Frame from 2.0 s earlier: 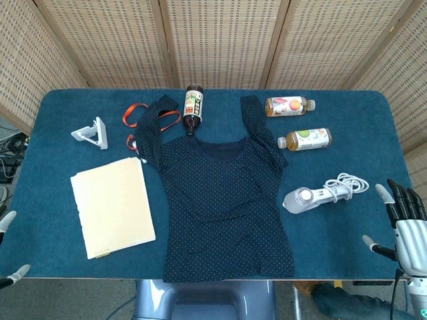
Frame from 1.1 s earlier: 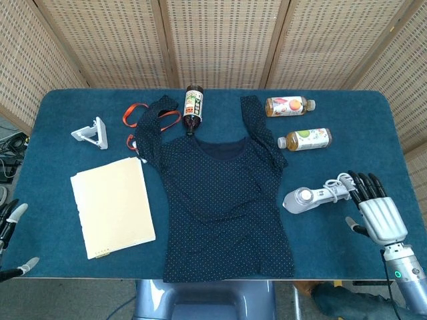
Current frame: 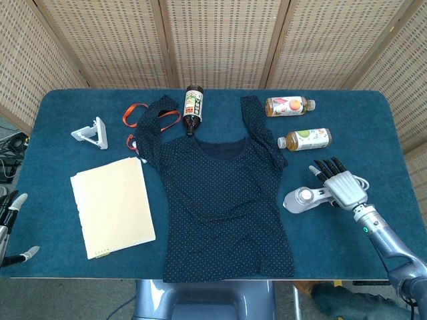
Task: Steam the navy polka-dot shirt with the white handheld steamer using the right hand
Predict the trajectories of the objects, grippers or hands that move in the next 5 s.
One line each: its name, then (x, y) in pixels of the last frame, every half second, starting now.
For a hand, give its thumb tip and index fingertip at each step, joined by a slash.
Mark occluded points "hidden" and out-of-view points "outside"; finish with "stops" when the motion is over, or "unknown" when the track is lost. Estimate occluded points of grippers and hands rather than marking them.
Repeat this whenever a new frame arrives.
white handheld steamer: (322, 195) (322, 195) (320, 190) (317, 185) (310, 176) (266, 179) (227, 197) (223, 203) (251, 197) (265, 197) (258, 213)
left robot hand: (39, 247)/(27, 194) (39, 245)/(27, 193) (39, 244)/(26, 192) (40, 245)/(28, 193) (41, 245)/(30, 193) (43, 245)/(32, 193) (43, 243)/(33, 191) (44, 242)/(33, 189) (48, 243)/(38, 190) stops
right robot hand: (327, 199)/(310, 167) (322, 198)/(302, 165) (317, 193)/(300, 167) (319, 189)/(311, 171) (315, 181)/(307, 161) (264, 181)/(255, 165) (222, 198)/(211, 185) (218, 207)/(207, 194) (249, 201)/(239, 186) (265, 202)/(255, 187) (255, 219)/(243, 207)

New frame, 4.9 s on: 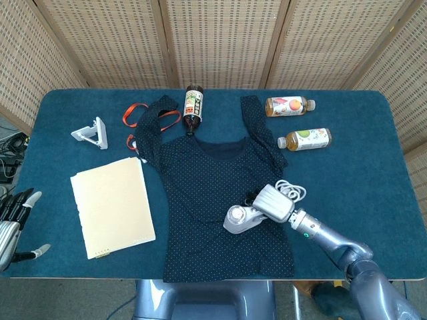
white handheld steamer: (260, 209) (251, 229) (253, 226) (262, 204) (262, 170) (258, 161) (254, 165) (243, 182) (234, 205) (239, 199) (253, 184)
right robot hand: (257, 215)/(246, 202) (247, 235)/(234, 225) (250, 230)/(237, 219) (261, 207)/(250, 193) (262, 174)/(253, 157) (255, 164)/(247, 148) (249, 169)/(241, 155) (238, 188)/(229, 173) (229, 210)/(219, 197) (238, 202)/(228, 187) (254, 189)/(244, 173)

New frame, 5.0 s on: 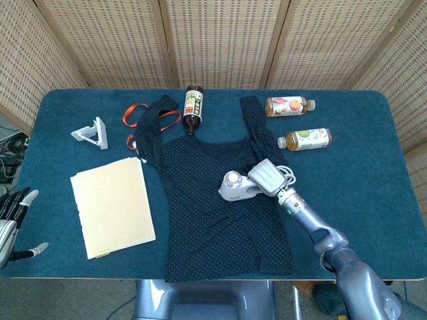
white handheld steamer: (253, 184) (245, 204) (241, 220) (245, 219) (256, 198) (252, 211) (254, 217) (284, 172) (324, 152) (325, 168) (326, 174)
right robot hand: (254, 189)/(244, 173) (244, 210)/(232, 196) (239, 225)/(227, 213) (244, 223)/(232, 210) (256, 202)/(247, 186) (252, 217)/(241, 204) (255, 222)/(243, 210) (291, 176)/(282, 158) (329, 159)/(323, 137) (326, 173)/(320, 146) (326, 181)/(318, 143)

